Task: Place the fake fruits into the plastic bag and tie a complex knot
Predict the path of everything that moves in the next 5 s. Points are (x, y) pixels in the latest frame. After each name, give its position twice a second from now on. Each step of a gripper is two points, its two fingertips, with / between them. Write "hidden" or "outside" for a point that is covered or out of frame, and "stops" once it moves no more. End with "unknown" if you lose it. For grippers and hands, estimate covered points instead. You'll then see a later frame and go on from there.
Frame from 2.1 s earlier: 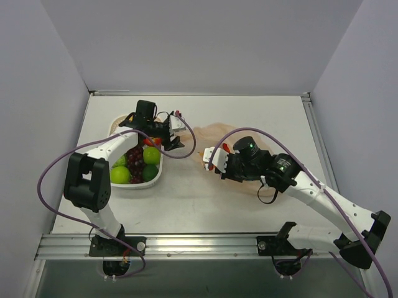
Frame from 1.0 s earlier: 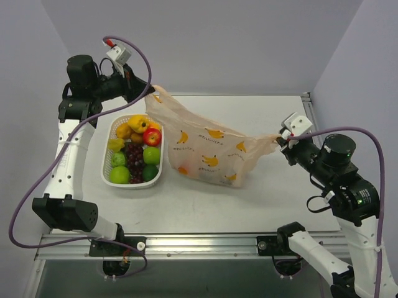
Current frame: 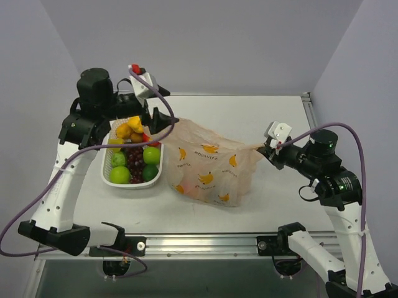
peach plastic bag with banana print: (208, 164) (208, 173) (208, 177) (210, 176) (210, 175) (214, 168) (219, 166) (228, 173) (231, 177) (228, 176) (225, 176)
robot's left gripper: (169, 93)/(179, 118) (222, 136)/(217, 161) (216, 157)/(214, 166) (211, 159)/(211, 159) (212, 160)/(212, 160) (214, 159)/(214, 159) (218, 151)/(218, 151) (224, 176)/(224, 176) (225, 178)/(223, 183) (191, 125)/(200, 145) (170, 156)/(184, 164)
robot's right gripper: (256, 147)/(258, 145) (257, 157)/(258, 155) (257, 162)/(258, 158) (250, 175)/(266, 151) (235, 172)/(250, 158) (229, 155)/(232, 151) (242, 128)/(243, 128) (246, 155)/(247, 156) (248, 163)/(249, 164) (247, 160)/(248, 161) (240, 163)/(242, 163)

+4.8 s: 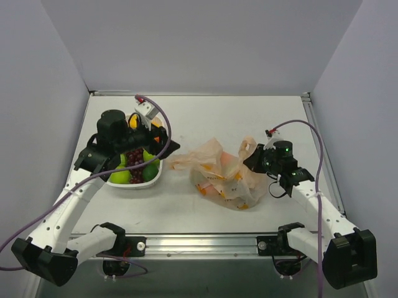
robot's left gripper: (165, 132)/(180, 145) (178, 174)/(190, 176) (183, 169)/(199, 168) (177, 152)/(192, 154) (173, 150)/(186, 156) (153, 151)/(168, 159) (163, 156)/(174, 161) (172, 169)/(175, 168) (193, 148)/(193, 148) (194, 150)/(194, 150) (197, 146)/(197, 146)
robot's right gripper: (244, 162)/(246, 162) (236, 165)/(237, 165) (236, 164)/(241, 163) (227, 153)/(241, 135) (206, 165)/(215, 150) (205, 164)/(213, 150) (208, 160)/(209, 158) (205, 165)/(206, 164) (202, 177)/(203, 175) (211, 168)/(217, 155) (202, 169)/(208, 150)

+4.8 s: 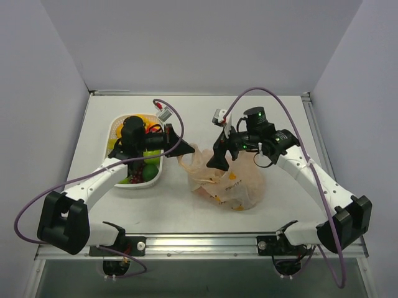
robot's left gripper: (195, 149)/(195, 149) (202, 146)/(202, 147) (173, 128)/(183, 142) (178, 155)/(192, 163) (197, 157)/(199, 158) (192, 159)/(199, 164) (190, 156)/(205, 164) (196, 153)/(207, 159) (200, 160)/(200, 160) stops
robot's right gripper: (207, 165)/(214, 145) (197, 166)/(200, 155) (200, 156)/(201, 155) (202, 154)/(203, 154) (201, 154)/(202, 154) (198, 152)/(199, 153) (197, 153)/(199, 154) (195, 154)/(196, 154) (189, 144)/(203, 142) (235, 153)/(255, 149) (217, 159)/(235, 156)

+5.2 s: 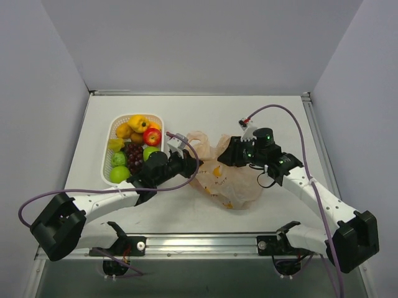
peach plastic bag with banana print: (226, 173) (225, 173) (224, 175) (223, 176) (222, 179) (220, 187) stops
robot's left gripper: (201, 160)/(202, 161) (194, 153)/(207, 160) (197, 155)/(210, 158) (203, 155)/(203, 155) (206, 178)/(206, 178) (213, 178)/(213, 178) (213, 181)/(213, 181) (220, 180)/(220, 180) (218, 184)/(218, 187) (198, 164)/(196, 178) (209, 146)/(209, 159)
robot's right gripper: (219, 158)/(224, 158) (219, 162)/(220, 162) (213, 167)/(214, 166) (221, 165)/(222, 164) (225, 154)/(226, 154) (215, 177)/(218, 172) (221, 192)/(225, 173) (219, 189)/(223, 169) (221, 180)/(221, 178) stops

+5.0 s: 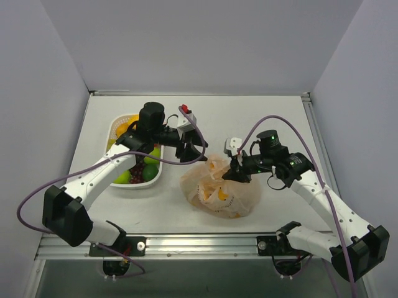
robot's left gripper: (208, 145)/(208, 158) (214, 162)/(213, 166) (211, 156)/(211, 156) (213, 157)/(213, 157) (216, 159)/(216, 159) (215, 159)/(215, 159) (209, 150)/(209, 150) (213, 170)/(213, 170) (213, 176)/(213, 176) (208, 165)/(208, 165) (212, 165)/(212, 165)
robot's right gripper: (222, 177)/(222, 175) (223, 178)/(223, 176) (224, 185)/(226, 171) (221, 187)/(226, 164) (216, 177)/(222, 155) (218, 164)/(218, 162) (230, 172)/(230, 170) (232, 166)/(233, 165) (234, 162)/(235, 161) (236, 186)/(243, 161) (223, 173)/(229, 149)

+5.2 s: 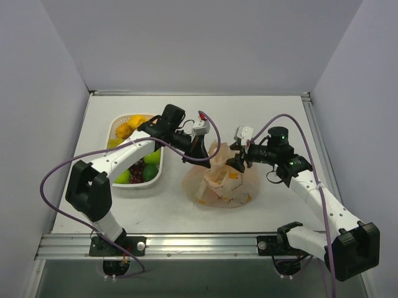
robot's left gripper: (212, 166)/(212, 166) (193, 151)/(193, 167) (202, 168)/(207, 185) (207, 163)/(207, 163) (210, 165)/(210, 165) (217, 169)/(217, 169) (213, 168)/(212, 176) (216, 169)/(216, 169) (231, 165)/(231, 165) (220, 152)/(219, 163) (206, 139)/(207, 155)
robot's right gripper: (224, 161)/(228, 148) (227, 167)/(235, 146) (228, 168)/(233, 145) (225, 155)/(225, 153) (220, 160)/(221, 158) (220, 179)/(223, 163) (221, 170)/(221, 169) (221, 170)/(222, 169) (221, 182)/(221, 172) (222, 175)/(222, 171) (222, 174)/(222, 172)

